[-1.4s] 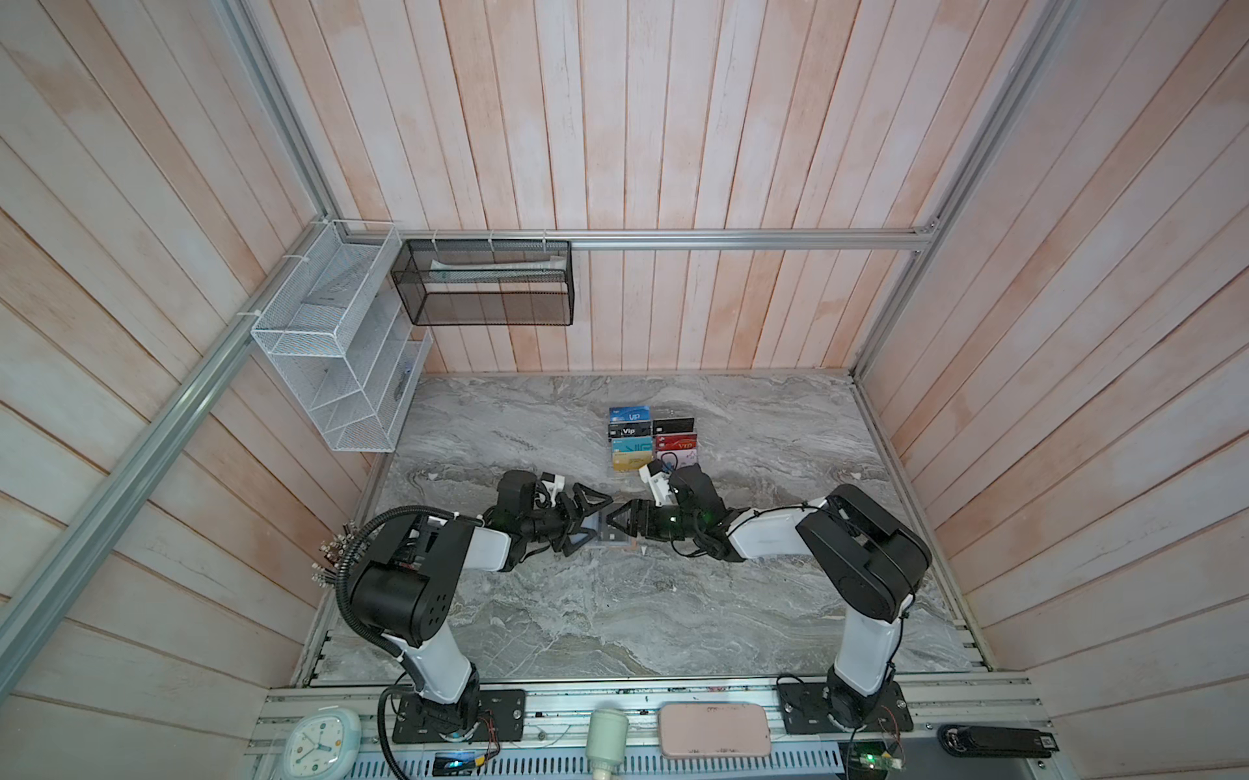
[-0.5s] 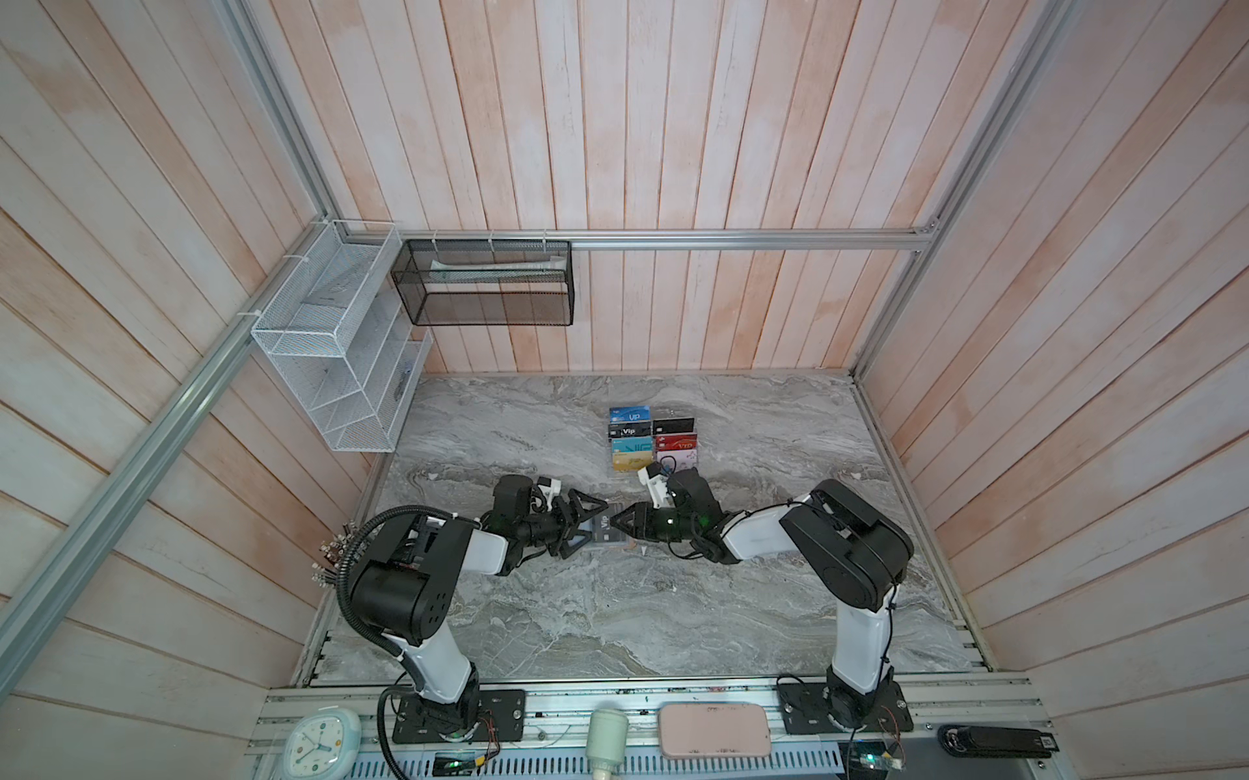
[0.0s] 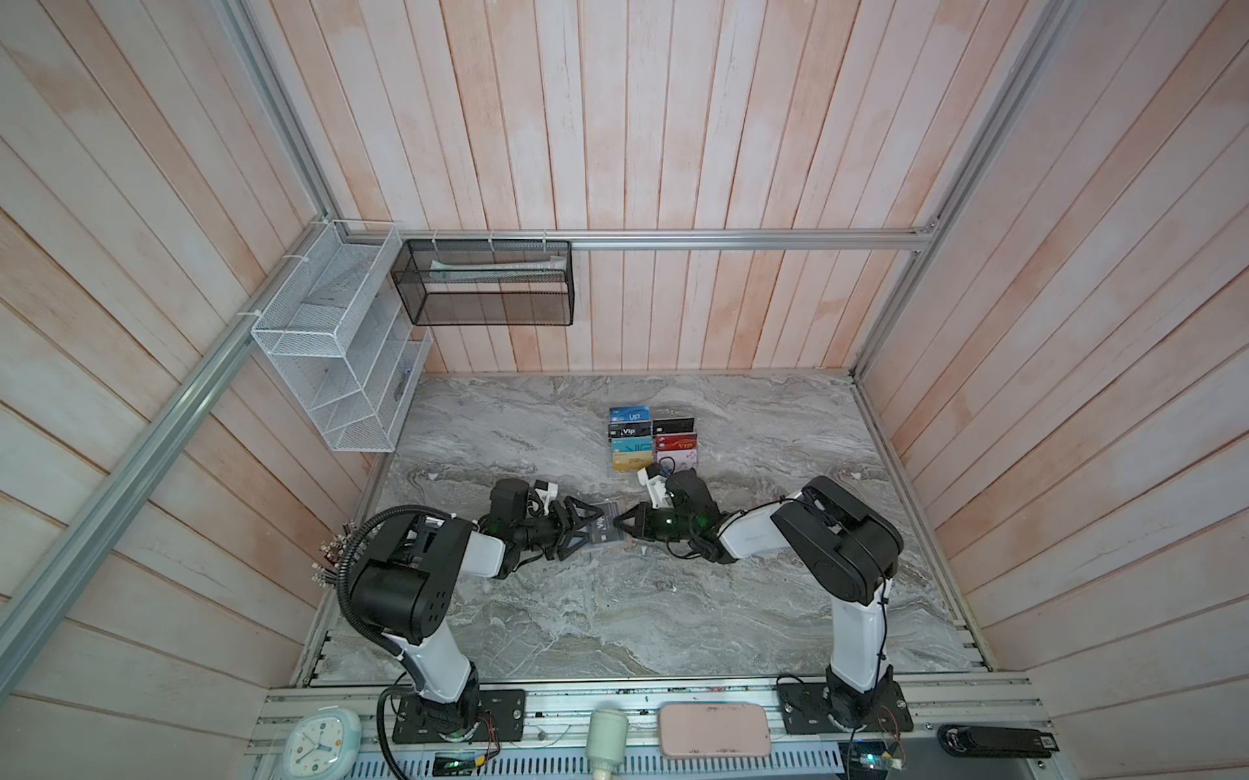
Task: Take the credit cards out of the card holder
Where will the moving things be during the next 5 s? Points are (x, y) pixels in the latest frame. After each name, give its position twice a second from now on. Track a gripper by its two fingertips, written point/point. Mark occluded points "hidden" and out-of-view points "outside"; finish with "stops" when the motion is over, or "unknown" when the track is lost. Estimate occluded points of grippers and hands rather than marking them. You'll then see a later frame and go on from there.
robot's left gripper: (591, 536)/(602, 513) (587, 535)/(597, 517) (586, 536)/(595, 520) (586, 537)/(593, 527) stops

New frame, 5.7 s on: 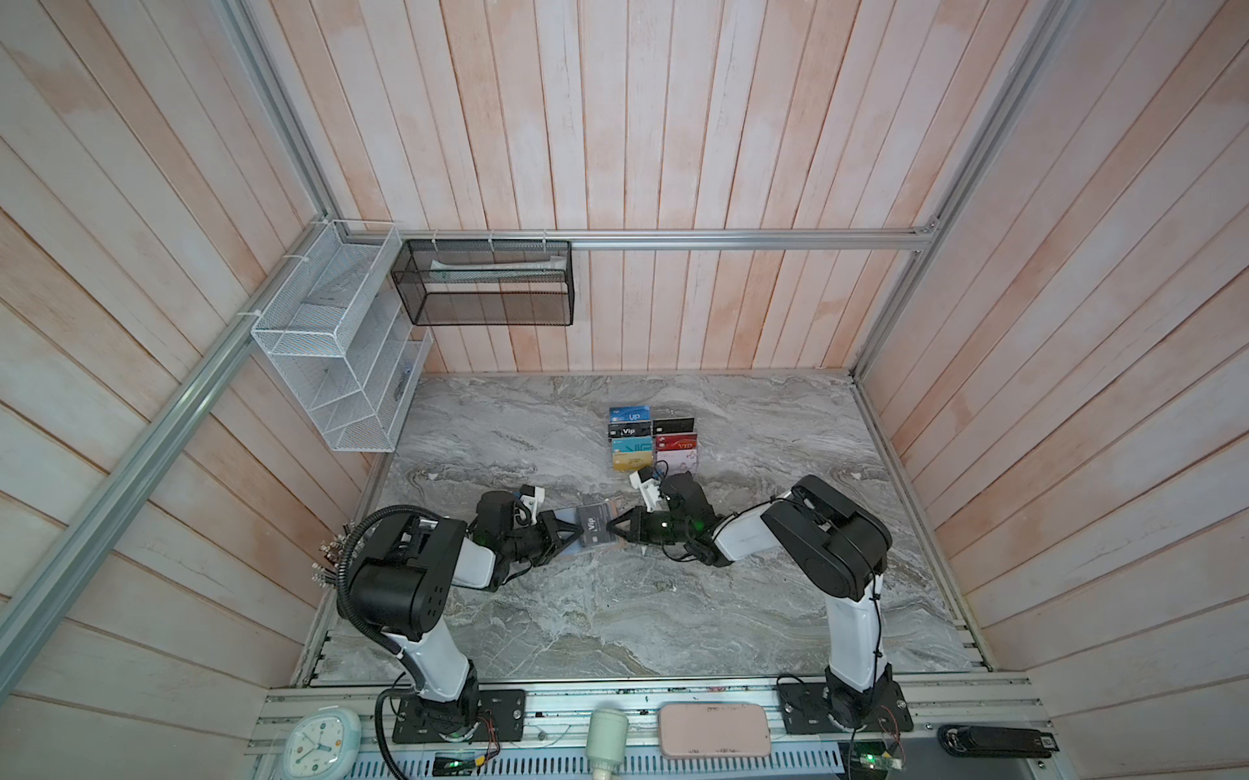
black credit card: (593, 523) (588, 524) (581, 525) (572, 524) (567, 518) (574, 485) (596, 452) (614, 431) (626, 425) stops
robot's left gripper: (582, 531)/(582, 530) (575, 531)/(575, 530) (572, 531)/(572, 530) (565, 529)/(565, 529) (559, 520)/(560, 520) (563, 498)/(563, 498) (586, 453)/(587, 453) (607, 421)/(608, 421) (615, 411)/(615, 412) (624, 429)/(624, 430) (625, 423)/(626, 424)
robot's right gripper: (608, 528)/(609, 528) (610, 529)/(610, 529) (612, 529)/(612, 529) (621, 531)/(623, 532) (620, 527)/(636, 528) (632, 506)/(659, 506) (683, 474)/(713, 480) (701, 463)/(733, 472) (703, 435)/(737, 442) (691, 442)/(727, 441) (682, 442)/(719, 439)

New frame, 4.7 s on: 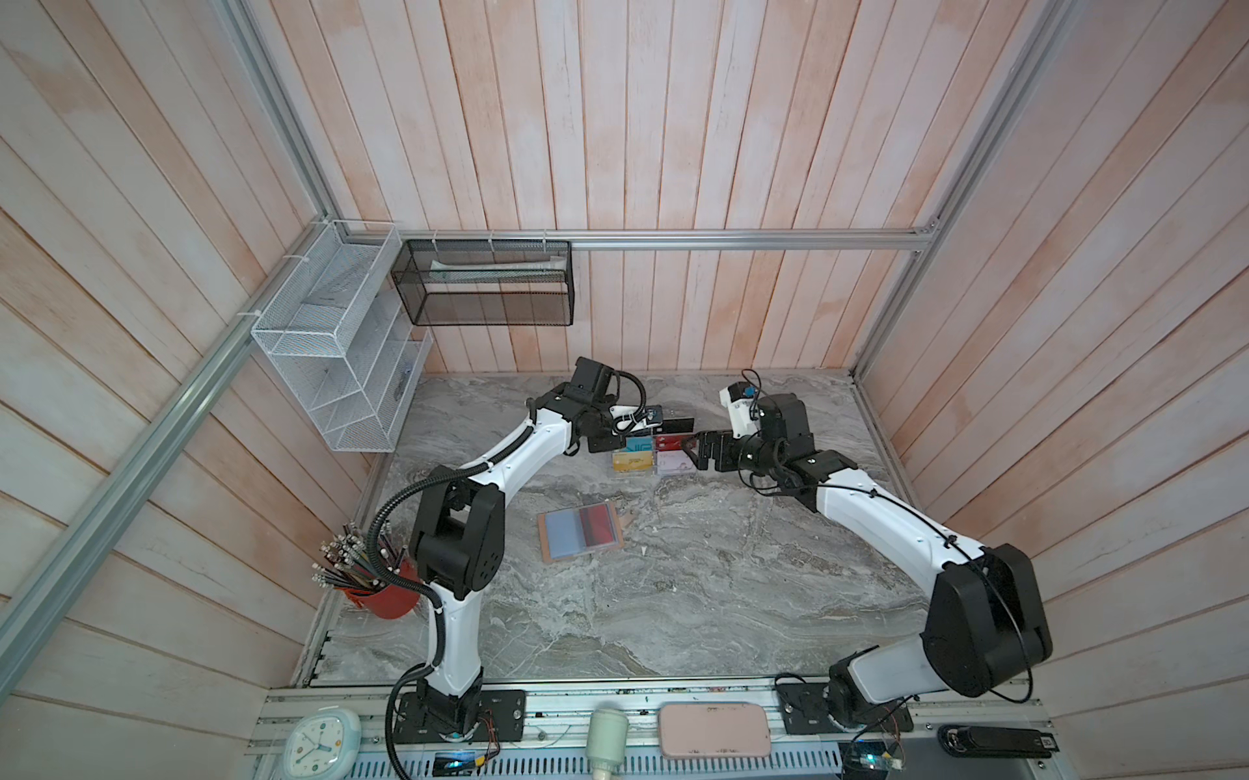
robot's left gripper: (625, 428)/(625, 429) (625, 426)/(625, 427) (625, 429)/(625, 429) (624, 422)/(624, 423) (625, 420)/(625, 421) (625, 415)/(626, 419) (623, 399)/(626, 413) (569, 353)/(608, 383) (578, 429)/(603, 408) (605, 440)/(625, 415) (609, 426)/(628, 400)

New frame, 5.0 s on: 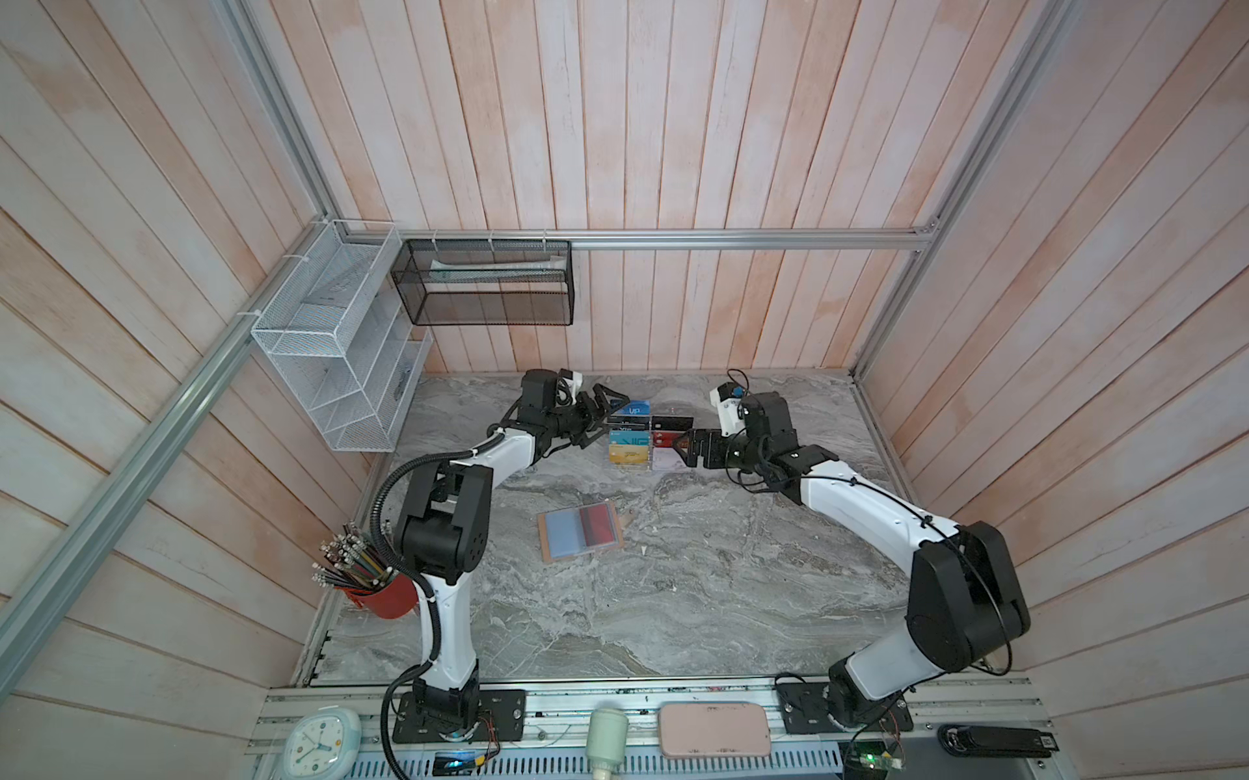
robot's left gripper: (609, 426)/(628, 400) (619, 424)/(638, 399) (621, 420)/(641, 395) (616, 429)/(637, 405) (598, 415)/(622, 393) (599, 410)/(623, 389) (601, 411)/(625, 390) (607, 411)/(632, 390) (608, 412)/(633, 390) (610, 411)/(635, 390) (619, 397)/(644, 376)

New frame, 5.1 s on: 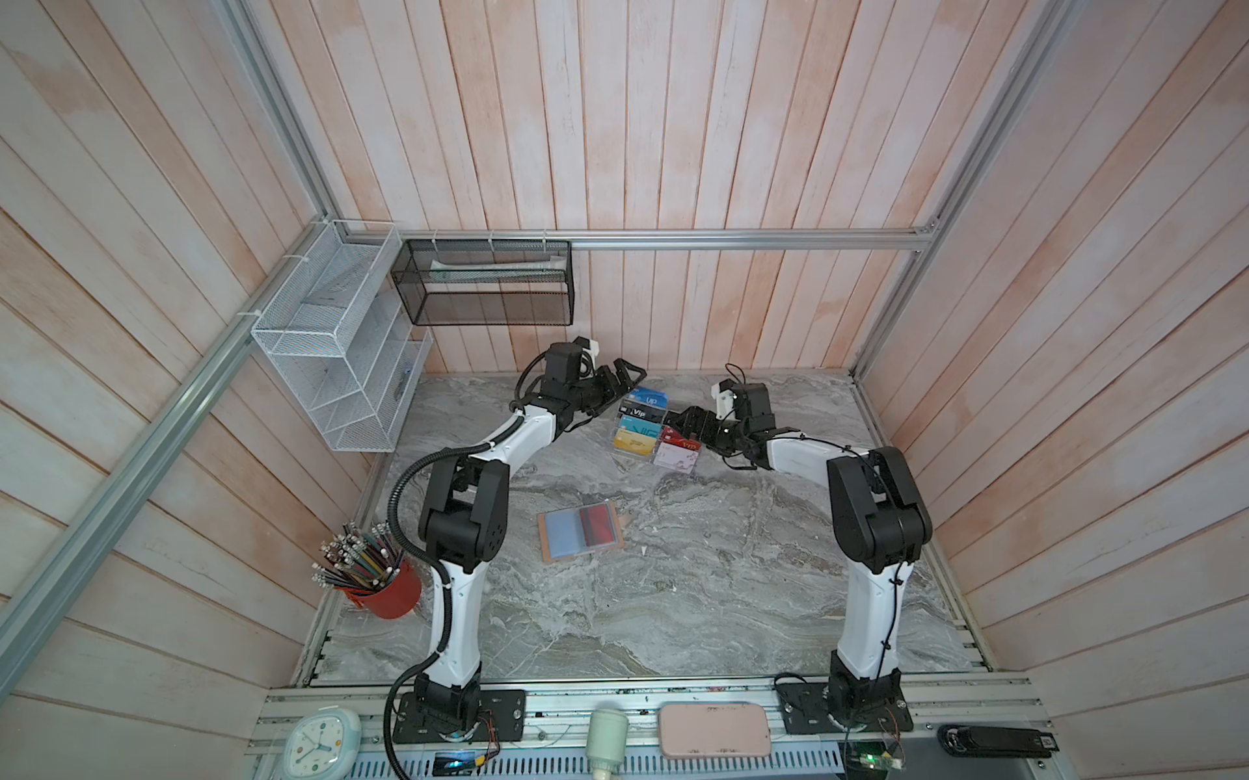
robot's left gripper: (621, 394)/(647, 373) (628, 387)/(654, 367) (631, 385)/(657, 365) (619, 409)/(644, 389) (612, 421)/(637, 400) (600, 427)/(626, 406) (577, 428)/(604, 408) (570, 519)/(594, 494) (571, 524)/(588, 496) stops
robot's right gripper: (670, 422)/(698, 436) (671, 422)/(698, 436) (672, 421)/(699, 436) (671, 425)/(699, 439) (670, 421)/(698, 434) (665, 418)/(693, 430) (674, 424)/(704, 435) (624, 505)/(654, 502) (602, 532)/(631, 527) (587, 526)/(616, 521) (582, 533)/(610, 529)

